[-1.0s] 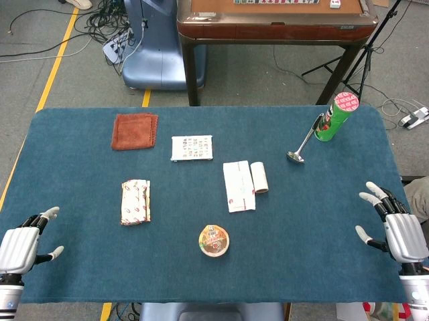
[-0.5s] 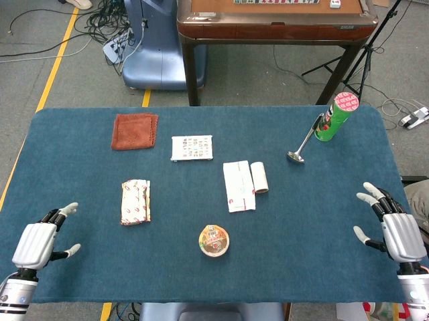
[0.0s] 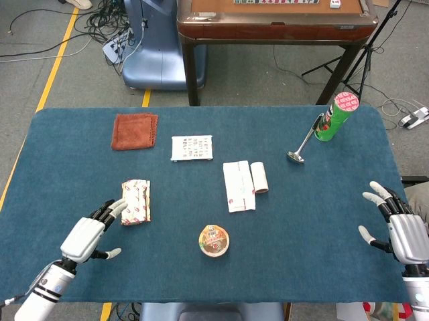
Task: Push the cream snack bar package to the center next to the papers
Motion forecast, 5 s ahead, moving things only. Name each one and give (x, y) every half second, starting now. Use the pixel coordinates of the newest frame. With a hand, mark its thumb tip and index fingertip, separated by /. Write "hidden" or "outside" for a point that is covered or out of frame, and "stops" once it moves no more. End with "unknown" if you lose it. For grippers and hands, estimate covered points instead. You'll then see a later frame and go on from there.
cream snack bar package: (135, 202) (135, 202) (135, 202) (135, 202) (137, 202) (142, 203) (156, 207) (157, 208) (157, 208) (159, 206) (166, 199)
left robot hand: (120, 250)/(127, 204) (105, 230)/(114, 187) (99, 213)/(106, 179) (104, 207)/(102, 199) (112, 203)/(111, 196) (127, 199)/(127, 193) (145, 197)/(144, 191) (129, 200)/(129, 193) (130, 217)/(130, 210) (135, 224)/(136, 216) (144, 212)/(145, 204)
right robot hand: (359, 227)/(363, 194) (359, 227)/(363, 194) (361, 226)/(365, 193) (363, 226)/(367, 193) (363, 226)/(367, 193) (365, 225)/(369, 193) (365, 225)/(370, 191) stops

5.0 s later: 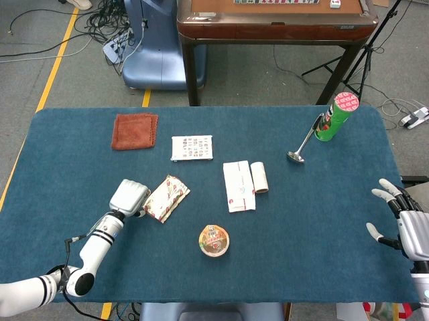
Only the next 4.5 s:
cream snack bar package: (166, 199) (177, 190) (186, 186) (188, 185) (188, 185) (188, 185) (188, 185) (194, 186) stops
left robot hand: (144, 212)/(145, 204) (157, 203)/(157, 195) (173, 204)/(173, 196) (189, 204)/(190, 195) (183, 203)/(184, 195) (160, 200)/(161, 192) (168, 199)/(168, 191) (185, 203)/(184, 195) (142, 208)/(144, 184) (97, 223)/(97, 192)
right robot hand: (367, 224)/(372, 191) (367, 224)/(373, 191) (368, 224)/(373, 191) (369, 224)/(374, 191) (369, 224)/(373, 191) (367, 225)/(371, 192) (368, 224)/(373, 191) (369, 224)/(373, 191) (364, 227)/(367, 194) (361, 230)/(363, 197)

